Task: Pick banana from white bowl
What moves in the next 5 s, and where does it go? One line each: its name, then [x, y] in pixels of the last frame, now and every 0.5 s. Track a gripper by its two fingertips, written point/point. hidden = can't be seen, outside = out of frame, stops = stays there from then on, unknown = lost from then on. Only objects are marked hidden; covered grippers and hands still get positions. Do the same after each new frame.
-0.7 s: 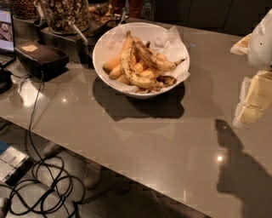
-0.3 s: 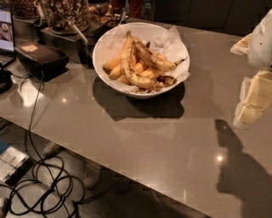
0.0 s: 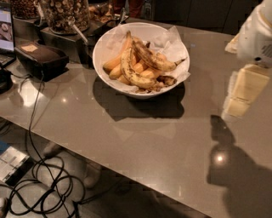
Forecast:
robot gripper: [229, 119]/[227, 49] [213, 109]/[217, 47] [199, 100]/[207, 45] [185, 90]/[196, 41] [177, 82]/[188, 39] [171, 75]/[183, 37] [168, 71]/[179, 36] [165, 68]/[177, 37] [163, 68]/[174, 39] [160, 68]/[170, 41] [159, 69]/[168, 44]

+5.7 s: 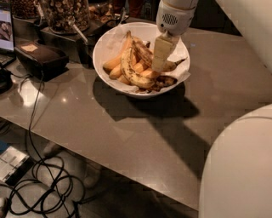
brown overripe banana: [156, 58] [156, 58] [156, 58] [156, 58] [156, 57] [156, 56] [158, 54] [160, 54] [158, 54] [145, 57] [137, 57]
yellow spotted banana: [133, 72] [133, 72] [133, 72] [134, 71] [132, 72] [128, 75] [122, 78] stops
robot gripper: [156, 72]/[165, 48] [156, 74]/[165, 51] [158, 74]/[165, 55] [160, 73]/[165, 58] [161, 71]/[165, 58] [161, 69]/[166, 56] [162, 66]/[167, 54] [167, 65]/[171, 51] [166, 65]/[169, 51] [154, 66]/[157, 52] [147, 67]/[151, 51]

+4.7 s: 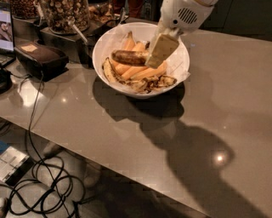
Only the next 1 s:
brown overripe banana: [141, 57] [135, 56] [130, 55]
robot gripper: [150, 67]/[153, 52] [146, 66]/[149, 50] [142, 66]/[145, 49]

